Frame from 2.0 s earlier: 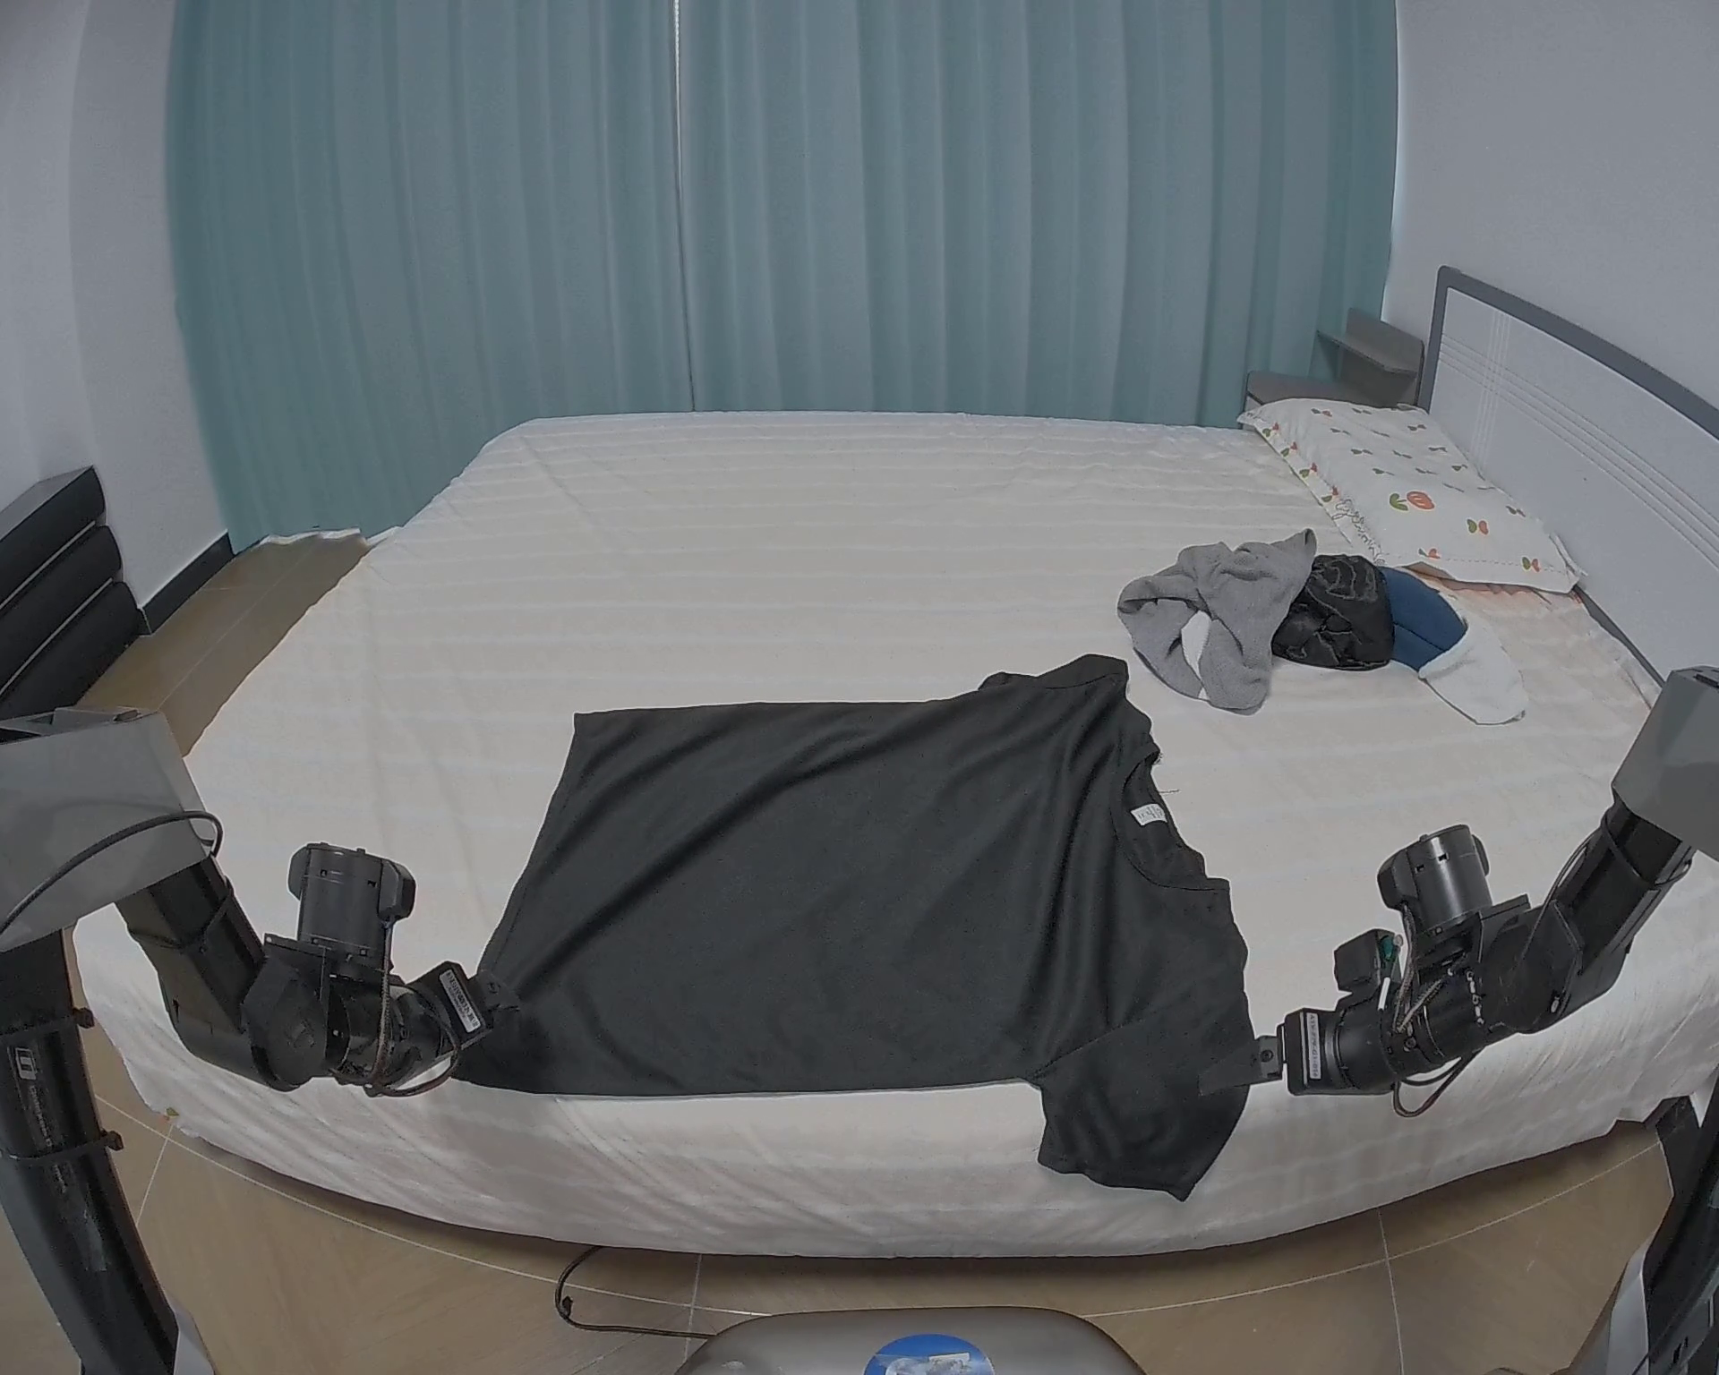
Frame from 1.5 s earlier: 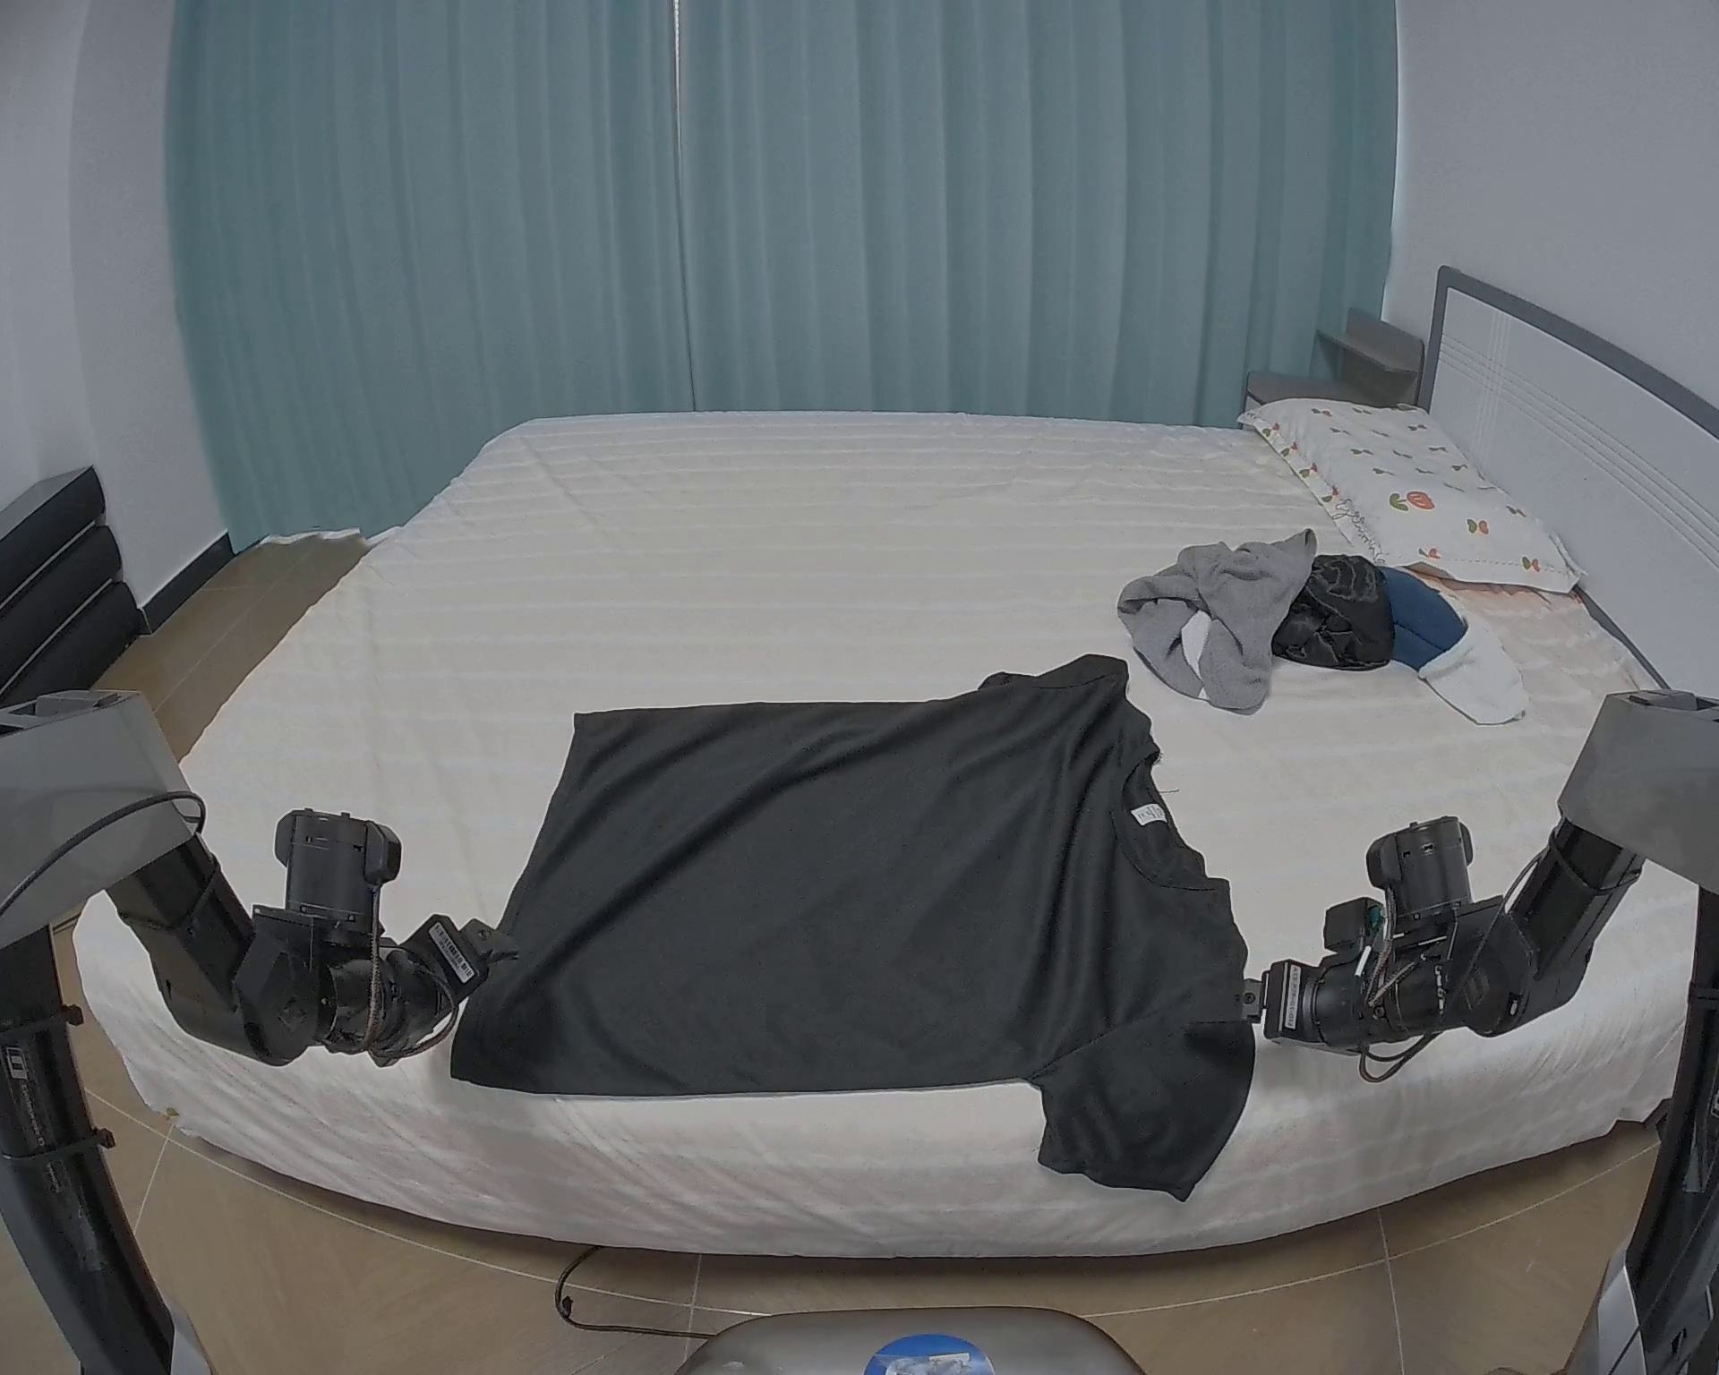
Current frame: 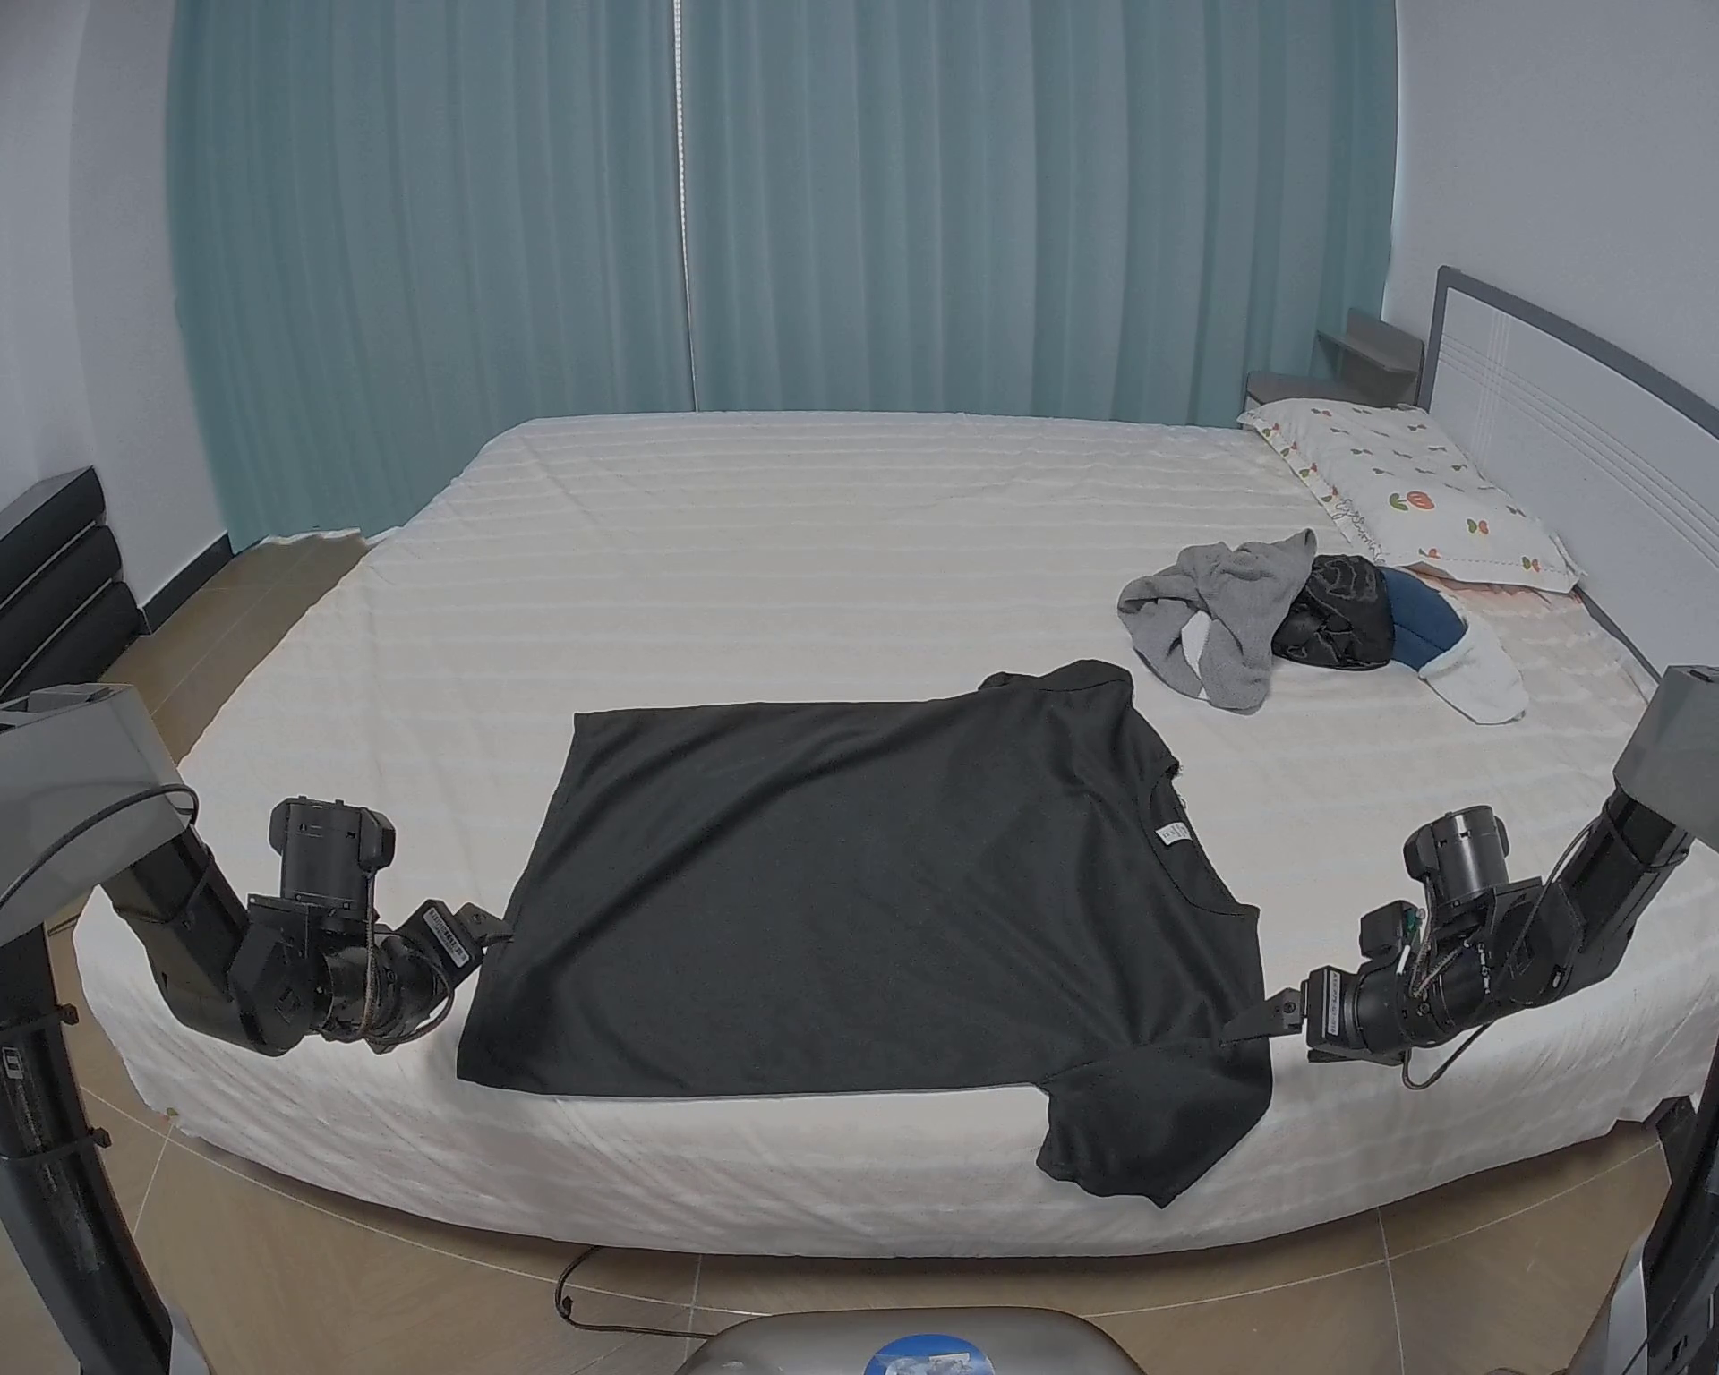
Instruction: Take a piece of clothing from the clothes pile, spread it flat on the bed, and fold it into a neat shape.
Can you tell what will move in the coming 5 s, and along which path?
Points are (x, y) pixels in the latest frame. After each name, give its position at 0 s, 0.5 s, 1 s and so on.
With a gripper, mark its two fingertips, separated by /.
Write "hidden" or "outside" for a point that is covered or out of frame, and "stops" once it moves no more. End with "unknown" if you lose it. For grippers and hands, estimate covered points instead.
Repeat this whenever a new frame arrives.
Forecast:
black T-shirt: (892, 918) (914, 941) (937, 964) (951, 990) (939, 1016) (902, 1034) (902, 1055) stops
robot's left gripper: (424, 1011)/(503, 934) (424, 1006)/(499, 926) (432, 1003)/(509, 924) (435, 993)/(511, 913) (444, 986)/(516, 901) (443, 981)/(514, 895) (445, 926)/(513, 838) (492, 821)/(552, 738) (533, 843)/(593, 770) (564, 836)/(594, 802) (541, 785)/(544, 781)
robot's right gripper: (1229, 1019)/(1312, 1039) (1221, 932)/(1297, 976) (1218, 896)/(1289, 945) (1217, 896)/(1288, 945) (1216, 896)/(1288, 945) (1213, 900)/(1284, 950) (1204, 900)/(1271, 961) (1190, 878)/(1250, 949) (1175, 878)/(1229, 954) (1170, 858)/(1223, 932) (1167, 800)/(1224, 871)

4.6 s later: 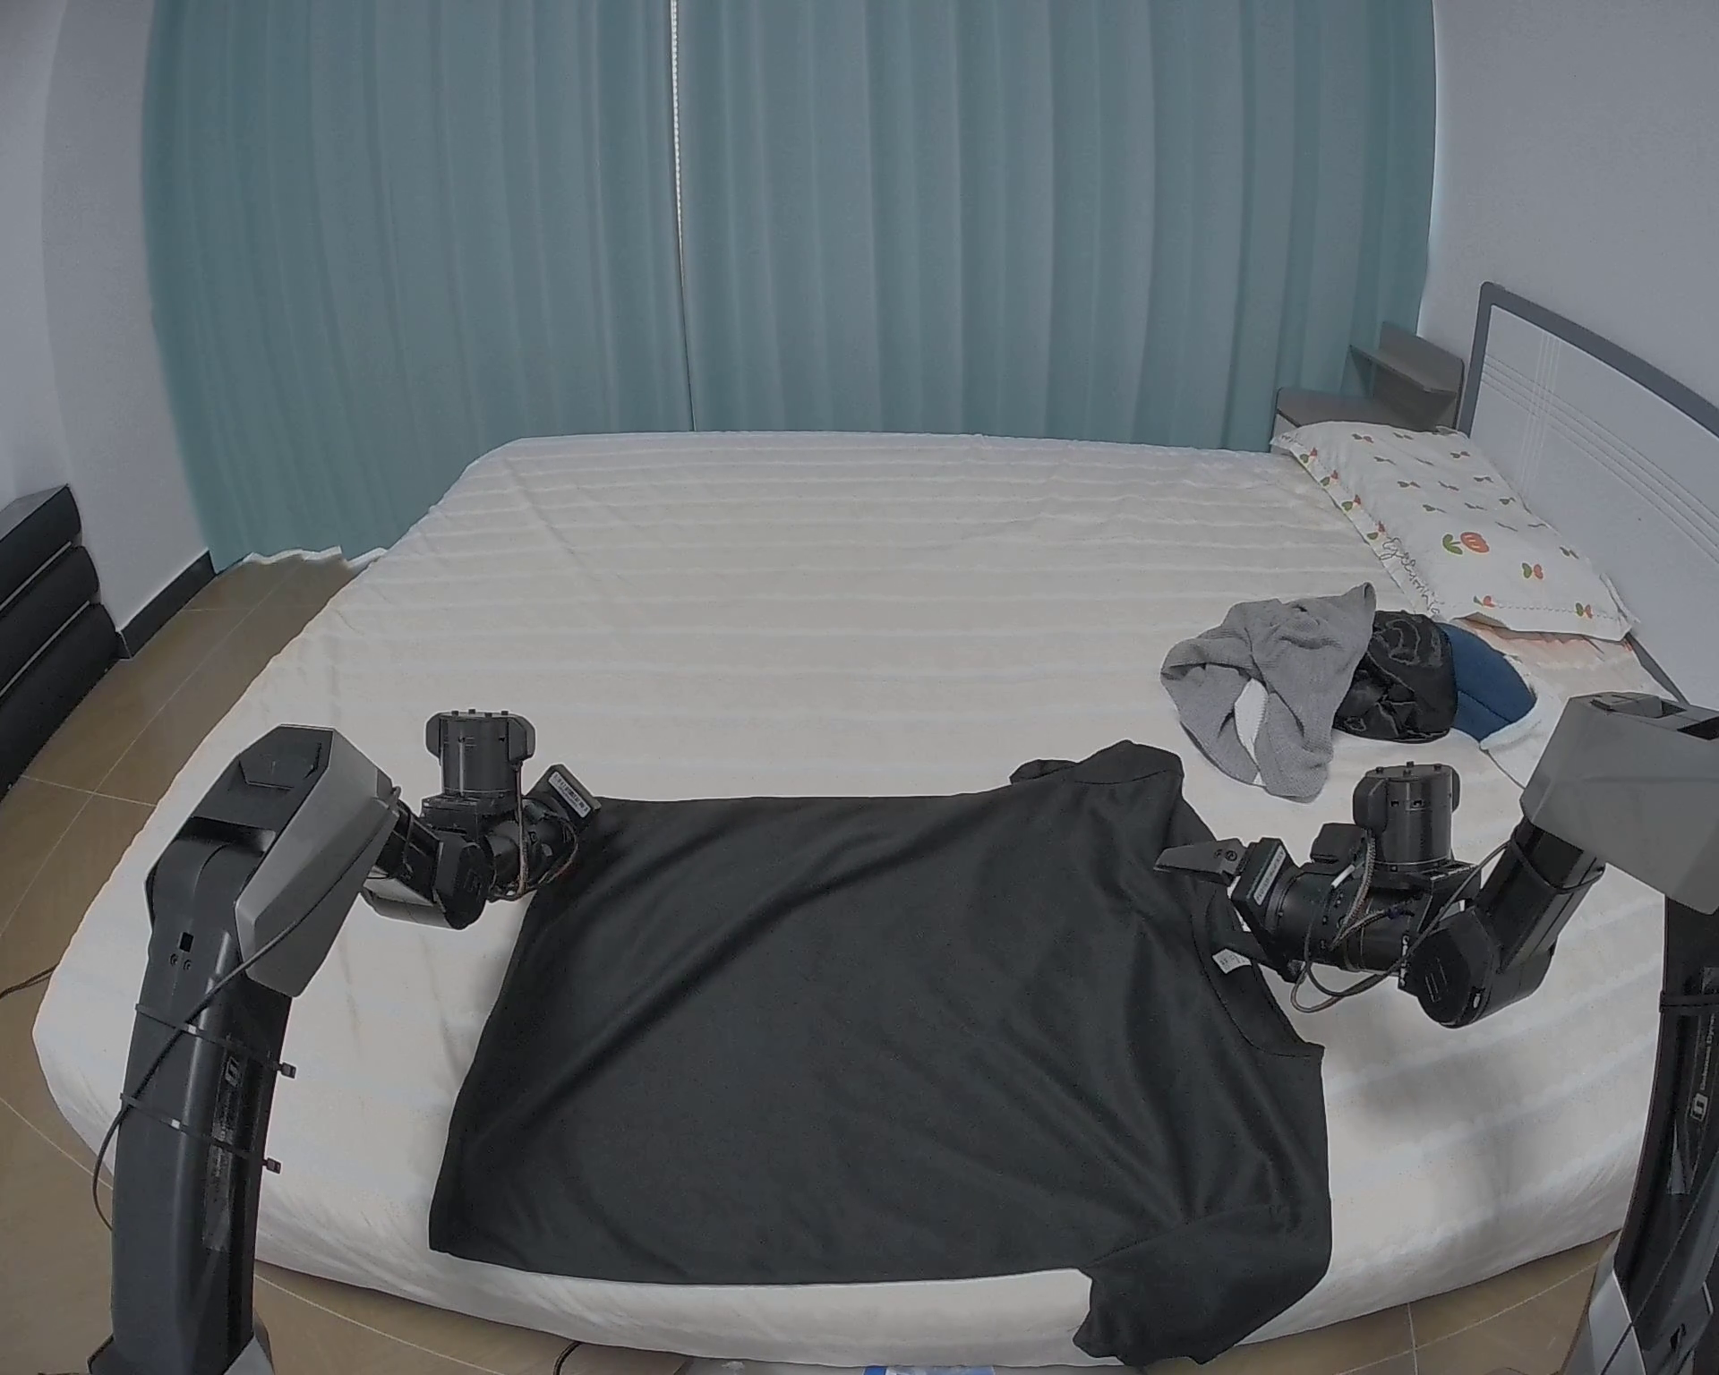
black T-shirt: (902, 1055) (897, 1047) (889, 1037) (889, 1037) (888, 1031) (883, 1008) stops
robot's left gripper: (571, 820)/(580, 810) (533, 774)/(537, 770) (518, 767)/(521, 762) (517, 770)/(520, 765) (517, 767)/(520, 762) (506, 738)/(509, 734) (512, 745)/(515, 740) (496, 801)/(549, 738) (482, 822)/(541, 751) (460, 840)/(519, 759) (470, 981)/(528, 886)
robot's right gripper: (1165, 847)/(1219, 921) (1165, 789)/(1223, 857) (1145, 746)/(1214, 798) (1116, 739)/(1183, 785) (1142, 761)/(1146, 764) (1182, 702)/(1186, 705) (1173, 711)/(1176, 713) (1134, 731)/(1198, 765) (1168, 711)/(1239, 754) (1198, 791)/(1267, 847) (1221, 871)/(1281, 943)

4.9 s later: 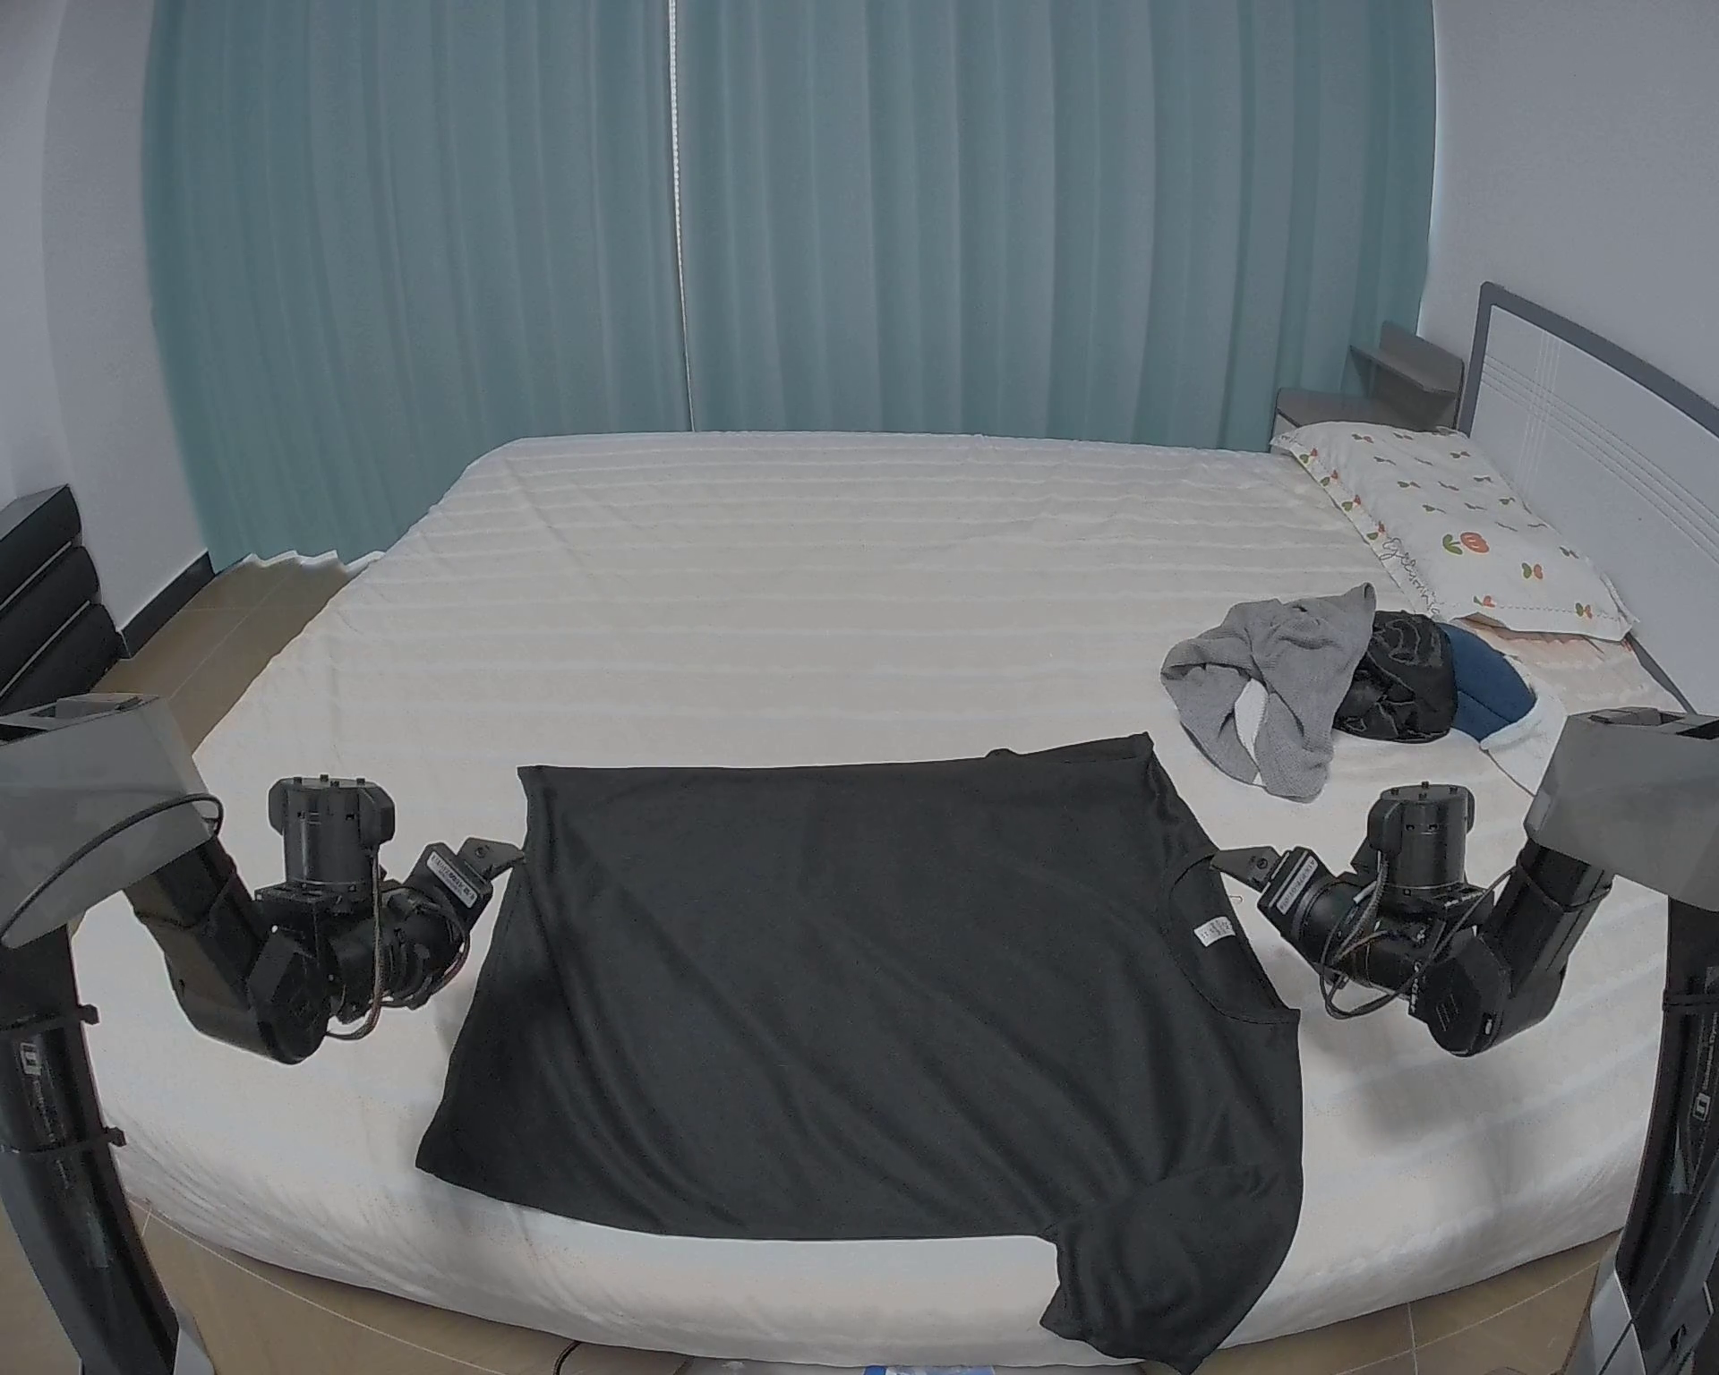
black T-shirt: (884, 1010) (883, 974) (881, 938) (868, 926) (868, 926) (868, 926) (865, 926) (862, 926) (863, 928) (866, 935) (870, 946)
robot's left gripper: (461, 959)/(520, 866) (474, 989)/(530, 892) (478, 1008)/(535, 913) (443, 1036)/(503, 945) (429, 1061)/(494, 978) (430, 1054)/(493, 996) (442, 1059)/(448, 1055) (428, 1058)/(434, 1054) (427, 1063)/(432, 1058) (419, 1090)/(424, 1086) (414, 1100)/(421, 1096)
robot's right gripper: (1224, 854)/(1288, 925) (1223, 909)/(1283, 981) (1201, 929)/(1265, 998) (1185, 954)/(1252, 1020) (1180, 971)/(1247, 1034) (1182, 971)/(1249, 1034) (1182, 998)/(1254, 1054) (1178, 1035)/(1254, 1083) (1225, 1092)/(1230, 1094) (1258, 1099)/(1263, 1101) (1269, 1100)/(1274, 1101)

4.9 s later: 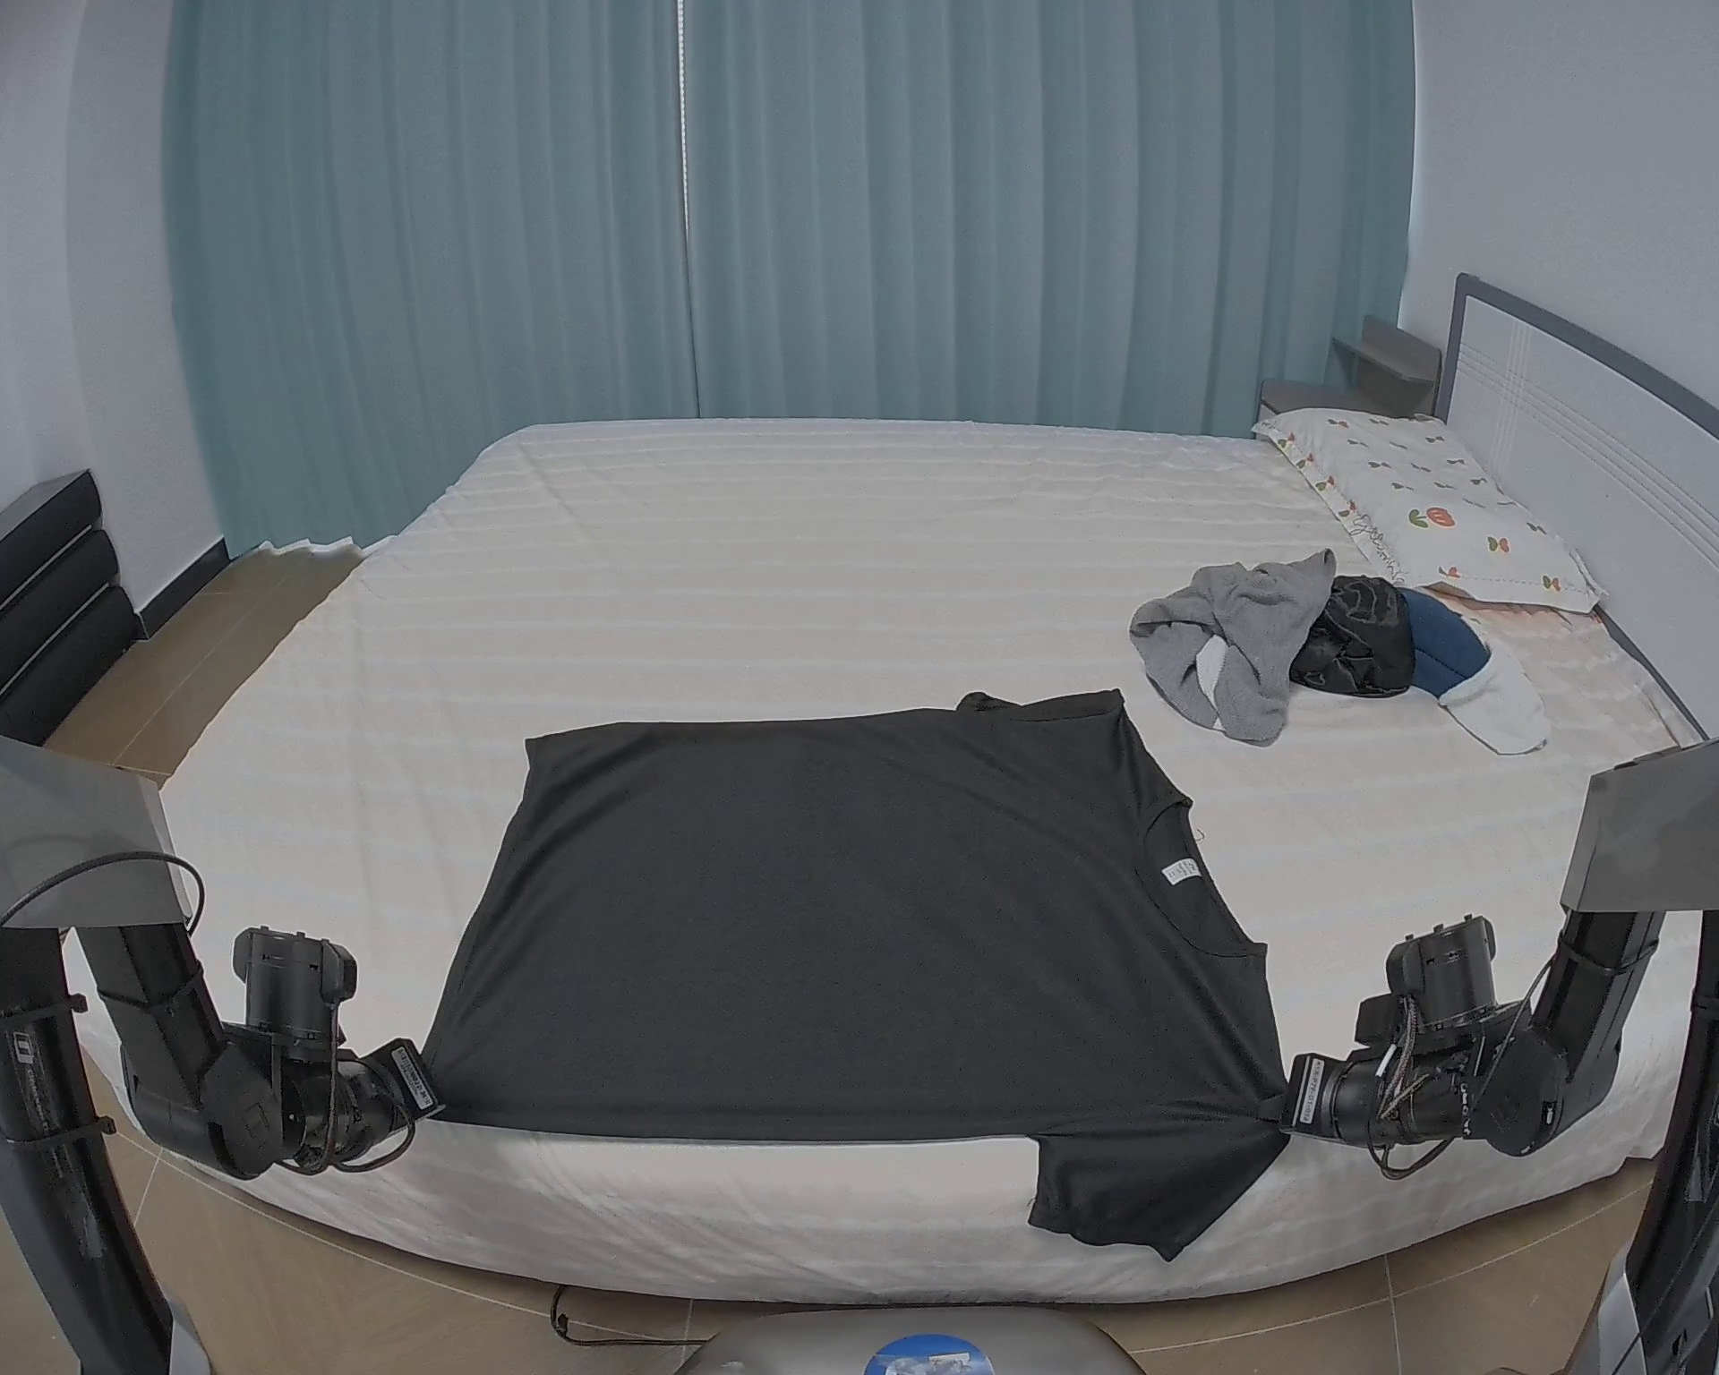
robot's left gripper: (411, 1100)/(417, 1097) (394, 1118)/(481, 1065) (419, 1104)/(502, 1071) (440, 1110)/(530, 1084) (458, 1109)/(464, 1107) (442, 1089)/(447, 1087) (409, 1095)/(500, 1066) (443, 1125)/(539, 1108) (475, 1128)/(493, 1125) (451, 1109)/(458, 1107) (450, 1108)/(456, 1105)
robot's right gripper: (1270, 1097)/(1275, 1099) (1224, 1085)/(1297, 1107) (1242, 1044)/(1315, 1079) (1245, 1032)/(1317, 1068) (1245, 1035)/(1317, 1070) (1242, 1042)/(1315, 1077) (1240, 1045)/(1313, 1079) (1240, 1044)/(1313, 1079) (1240, 1044)/(1313, 1078) (1235, 1049)/(1308, 1083) (1211, 1039)/(1267, 1066)

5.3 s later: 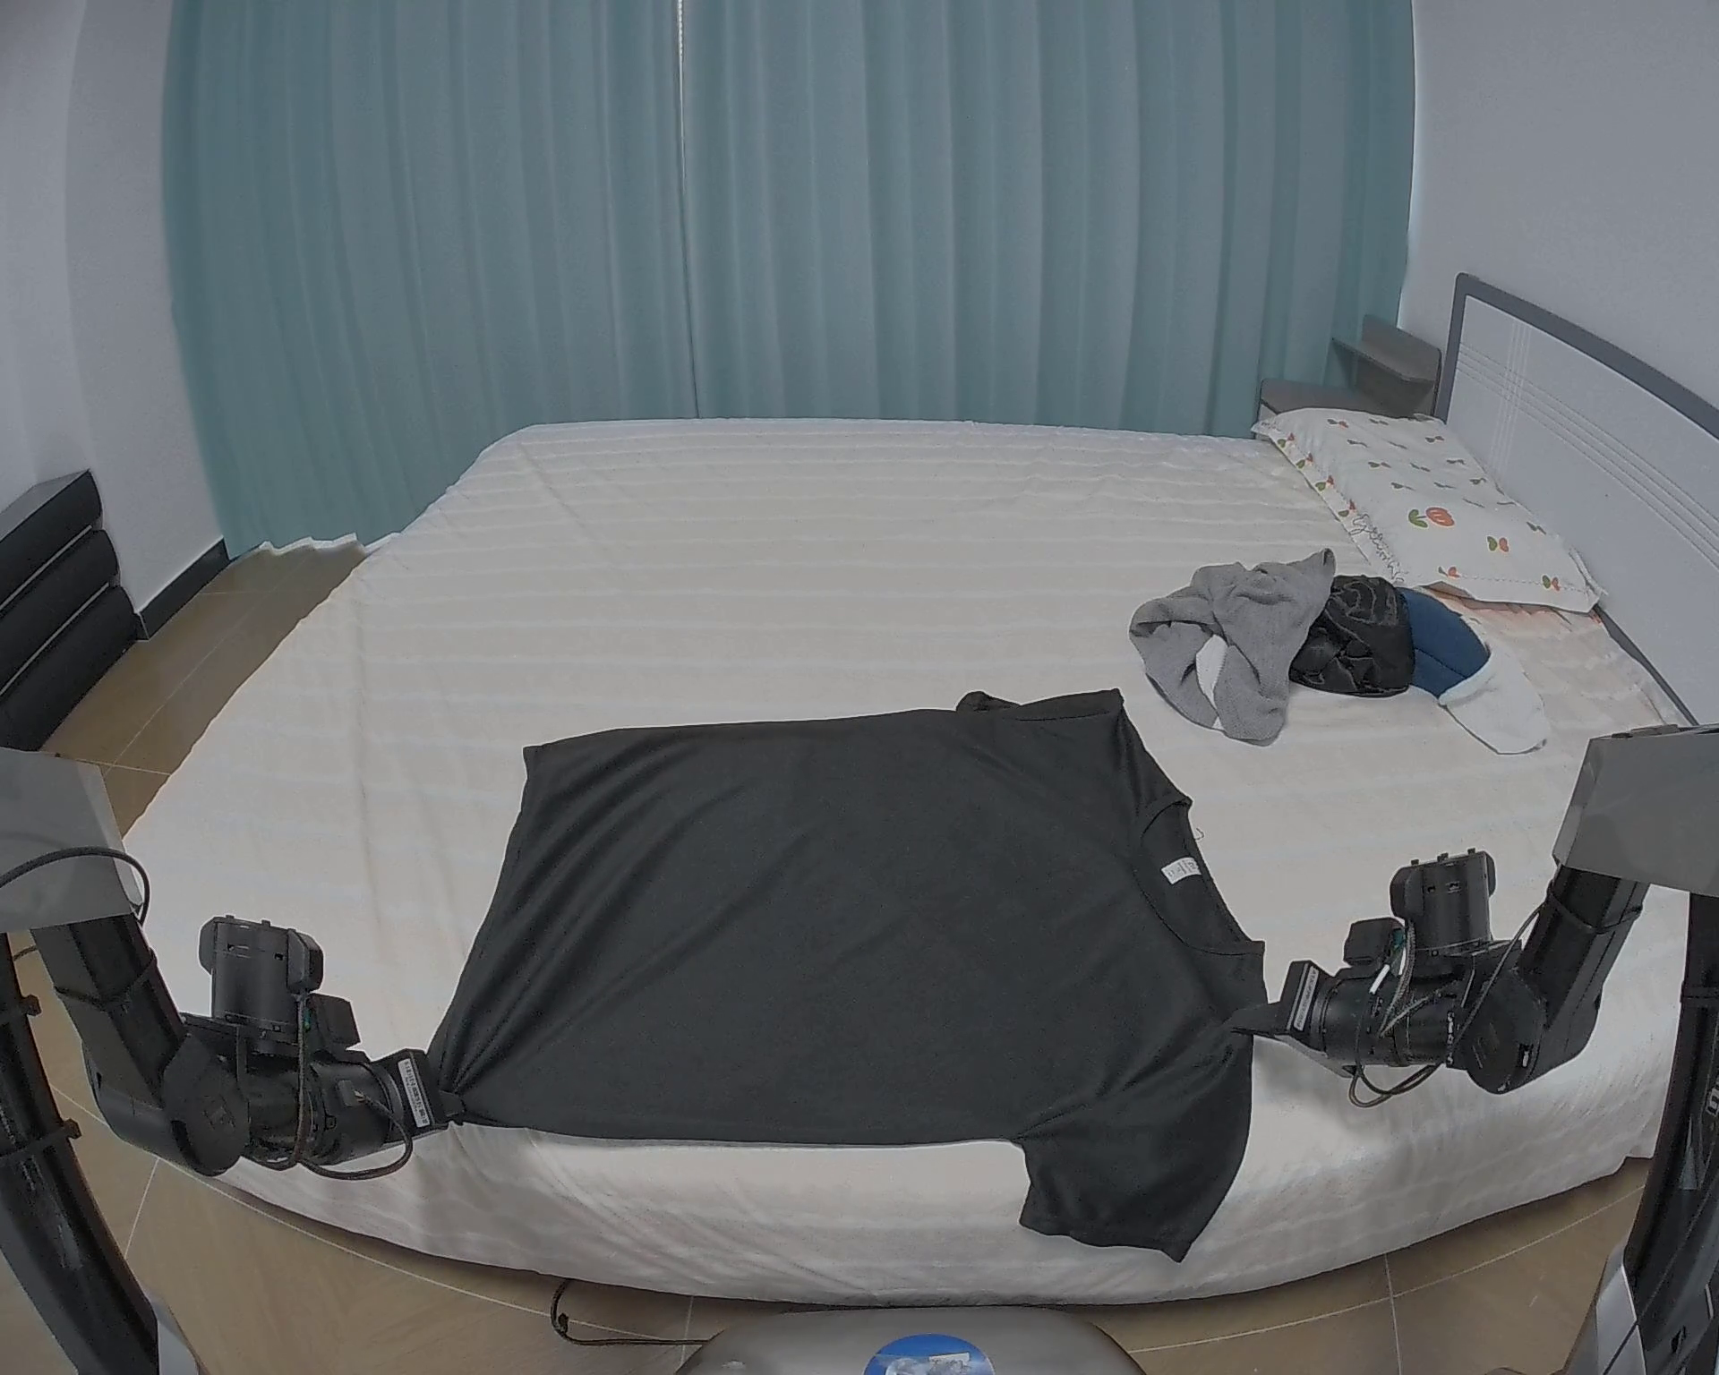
black T-shirt: (862, 945) (862, 945) (862, 945) (862, 945) (863, 945) (865, 946) (866, 954) (868, 974) (868, 998) (868, 1021) (863, 1036)
robot's left gripper: (450, 1109)/(456, 1107) (454, 1118)/(461, 1116) (455, 1121)/(462, 1118) (454, 1123)/(461, 1121) (454, 1122)/(460, 1119) (448, 1117)/(454, 1114) (430, 1112)/(436, 1110) (421, 1134)/(427, 1133) (407, 1158)/(414, 1158) (389, 1190)/(397, 1191) (378, 1213)/(386, 1215)
robot's right gripper: (1237, 1005)/(1240, 1007) (1222, 964)/(1240, 976) (1206, 991)/(1270, 1032) (1179, 1074)/(1249, 1097) (1194, 1086)/(1221, 1094) (1241, 1111)/(1245, 1111) (1264, 1144)/(1268, 1144) (1274, 1181)/(1279, 1179) (1284, 1205)/(1288, 1203) (1300, 1232)/(1304, 1229) (1316, 1232)/(1321, 1229)

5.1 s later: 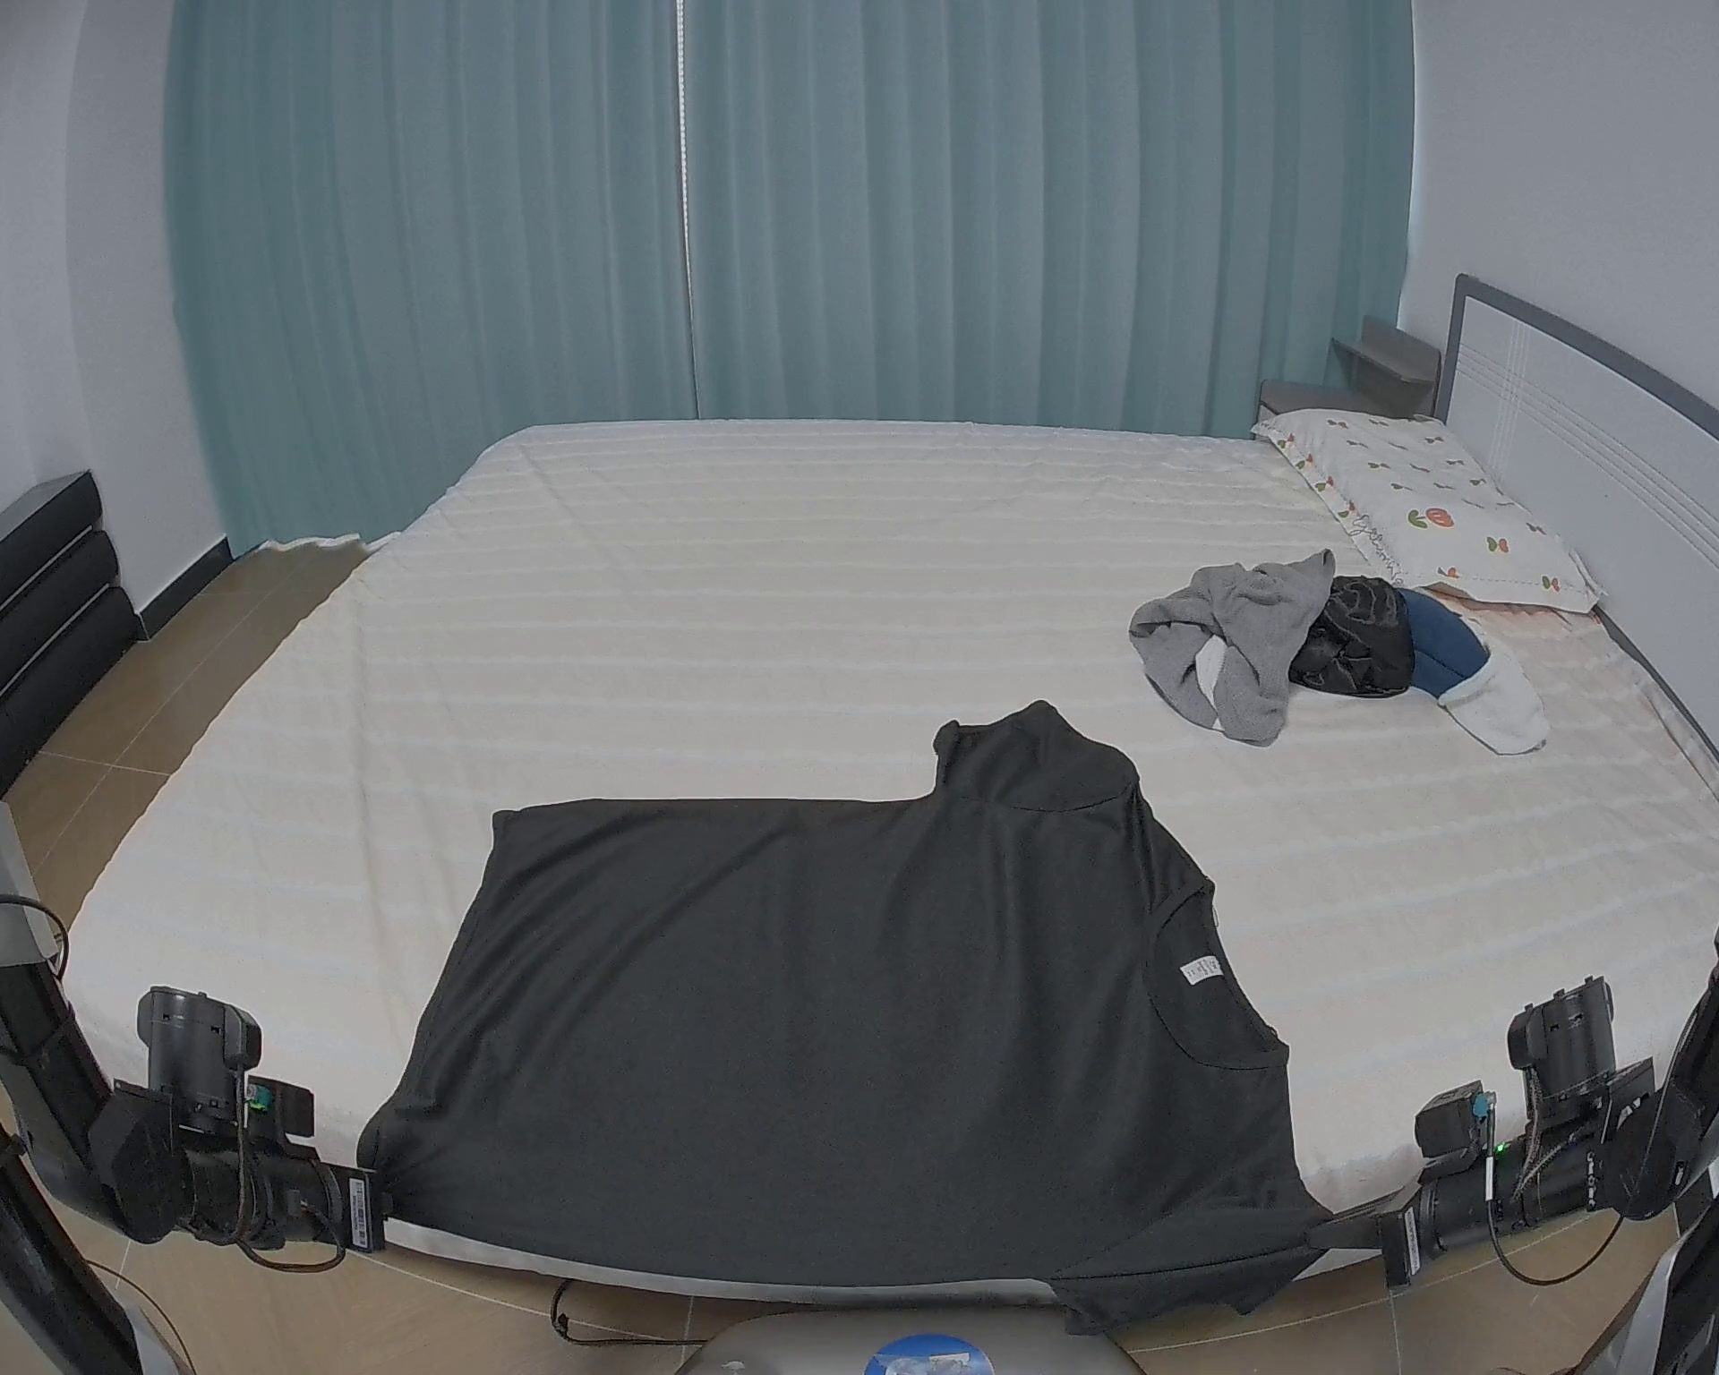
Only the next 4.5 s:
black T-shirt: (862, 1039) (873, 977) (865, 975) (865, 973) (865, 971) (865, 970) (865, 970) (860, 1010) (859, 1026) (859, 1026)
robot's left gripper: (376, 1197)/(383, 1199) (389, 1078)/(396, 1077) (404, 1027)/(411, 1025) (420, 1011)/(426, 1007) (441, 1002)/(448, 998) (430, 1016)/(488, 978) (396, 1002)/(476, 928) (391, 1015)/(468, 936) (370, 1079)/(467, 1027) (424, 1129)/(528, 1087)
robot's right gripper: (1316, 1219)/(1321, 1216) (1302, 1077)/(1307, 1075) (1277, 1017)/(1281, 1015) (1260, 992)/(1265, 991) (1228, 977)/(1233, 976) (1195, 976)/(1248, 975) (1191, 936)/(1265, 988) (1192, 920)/(1251, 995) stops

